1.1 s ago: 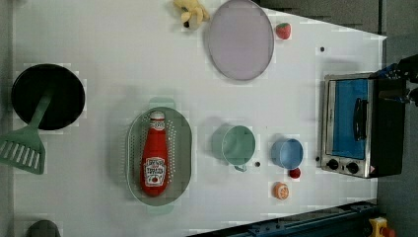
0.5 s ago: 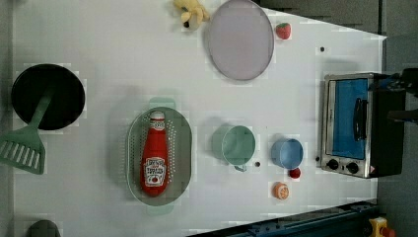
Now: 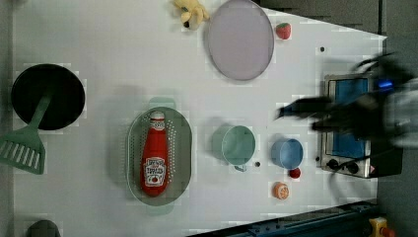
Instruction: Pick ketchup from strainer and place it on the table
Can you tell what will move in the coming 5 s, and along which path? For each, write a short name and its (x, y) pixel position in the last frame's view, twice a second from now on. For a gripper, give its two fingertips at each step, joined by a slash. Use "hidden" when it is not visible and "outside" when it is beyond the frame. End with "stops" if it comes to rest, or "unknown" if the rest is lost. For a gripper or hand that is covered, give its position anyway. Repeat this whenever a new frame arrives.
red plush ketchup bottle: (155, 156) (155, 156) (155, 156) (155, 156) (154, 156) (155, 156) (174, 147) (214, 115) (254, 82) (302, 87) (331, 98)
black two-finger gripper: (276, 116)/(312, 127) (189, 172)/(217, 172) (153, 174)/(180, 174) (143, 166)/(168, 166) (139, 162)/(163, 162) (141, 162)/(160, 162) (160, 154)/(178, 155) (198, 121)/(219, 124) (237, 88)/(259, 93) (288, 89)/(310, 96) (321, 97)/(341, 106)

